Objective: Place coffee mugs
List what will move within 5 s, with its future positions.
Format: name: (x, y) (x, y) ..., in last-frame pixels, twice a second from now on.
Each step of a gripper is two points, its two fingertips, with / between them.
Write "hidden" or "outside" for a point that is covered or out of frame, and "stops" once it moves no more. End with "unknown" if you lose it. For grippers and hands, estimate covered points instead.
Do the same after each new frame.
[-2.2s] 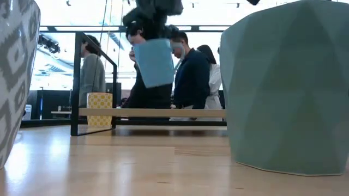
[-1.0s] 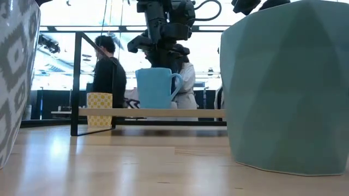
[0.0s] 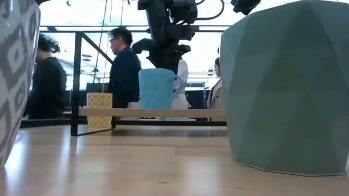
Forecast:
light blue mug: (159, 89) (159, 89) (159, 89) (159, 89) (159, 89) (159, 89) (161, 89) (163, 89) (177, 86) (194, 83) (205, 82)
left gripper: (161, 78)/(173, 76) (151, 53)/(159, 56) (118, 21)/(121, 23) (90, 31)/(93, 33) (86, 46)/(89, 48) stops
right gripper: (244, 15)/(246, 14) (240, 14)/(243, 12) (216, 8)/(219, 6) (168, 23)/(168, 16) (149, 58)/(147, 53) (152, 70)/(150, 67) (158, 74)/(158, 71) (164, 78)/(165, 76) (177, 75)/(179, 73) (191, 71)/(193, 69) (205, 71)/(207, 69)

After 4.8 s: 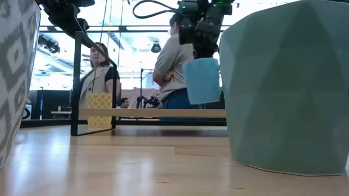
light blue mug: (204, 81) (206, 85) (209, 90) stops
left gripper: (87, 46)/(90, 48) (87, 46)/(90, 48) (87, 46)/(90, 48) (87, 46)/(90, 48) (87, 46)/(90, 48) (87, 46)/(90, 48) (87, 46)/(90, 48) (87, 46)/(90, 48) (90, 49)/(94, 50) (93, 73)/(98, 71) (95, 94)/(99, 94)
right gripper: (200, 68)/(202, 66) (208, 74)/(211, 73) (212, 80)/(214, 78) (213, 81)/(215, 79) (213, 81)/(216, 79) (212, 81)/(218, 79) (207, 75)/(214, 73) (193, 59)/(197, 57) (190, 48)/(192, 47) (183, 43)/(183, 40) (183, 43)/(183, 40)

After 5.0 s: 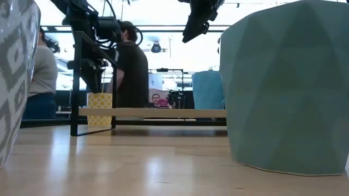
yellow patterned mug: (100, 110) (100, 110) (95, 109) (107, 82) (122, 49) (137, 27) (146, 52) (150, 73) (155, 79) (159, 80) (164, 81)
left gripper: (95, 94)/(99, 94) (95, 104)/(99, 103) (95, 104)/(97, 102) (110, 73)/(108, 73) (127, 35)/(123, 35) (144, 10)/(138, 10) (158, 33)/(151, 31) (163, 56)/(157, 54) (169, 65)/(162, 63) (176, 62)/(165, 62) (183, 57)/(167, 59)
right gripper: (183, 43)/(183, 40) (183, 43)/(183, 40) (183, 43)/(183, 40) (191, 35)/(190, 32) (201, 25)/(199, 23) (210, 17)/(208, 15) (216, 14)/(214, 12) (223, 5)/(221, 3) outside outside outside

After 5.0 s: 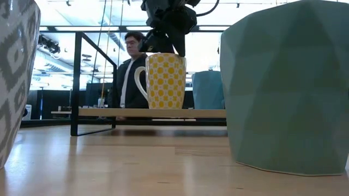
yellow patterned mug: (164, 81) (164, 81) (164, 81) (164, 81) (164, 81) (164, 81) (164, 81) (164, 81) (165, 82) (166, 82) (177, 81)
left gripper: (183, 57)/(167, 59) (165, 27)/(153, 21) outside (55, 20)/(77, 13) stops
right gripper: outside outside outside outside (145, 35)/(135, 24) (151, 44)/(142, 37) (149, 53)/(154, 53) (149, 58)/(158, 59) (154, 63)/(160, 63) (158, 63)/(163, 63) (175, 62)/(178, 62)

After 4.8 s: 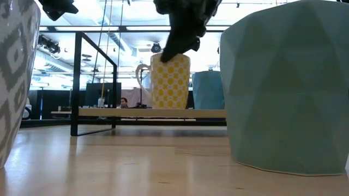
yellow patterned mug: (167, 81) (191, 81) (197, 81) (203, 81) (209, 81) (212, 81) stops
right gripper: (162, 62)/(166, 62) (194, 63)/(196, 62) (202, 62)/(203, 61) (209, 61)/(209, 61) (216, 61)/(214, 60) (218, 59)/(213, 60) (219, 59)/(212, 60) (205, 45)/(201, 43) outside outside outside

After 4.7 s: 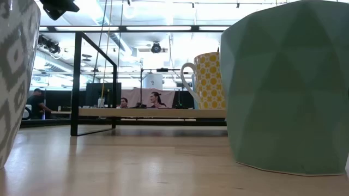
green faceted mug: (290, 88) (290, 88) (290, 88) (290, 88) (284, 88) (252, 60) (215, 46) (184, 51) (161, 59) (171, 82) (173, 85)
left gripper: (55, 20)/(79, 10) (55, 20)/(79, 9) (55, 19)/(80, 8) (56, 19)/(80, 7) (56, 19)/(80, 7) (48, 26)/(68, 10) (43, 33)/(61, 15) (43, 38)/(61, 21) (42, 41)/(61, 25) stops
right gripper: outside outside outside (266, 40)/(255, 46) (260, 40)/(254, 45) (240, 15)/(236, 16) (214, 11)/(213, 12) (190, 30)/(190, 31) (172, 50)/(174, 51) (179, 72)/(182, 71) (181, 75)/(184, 73)

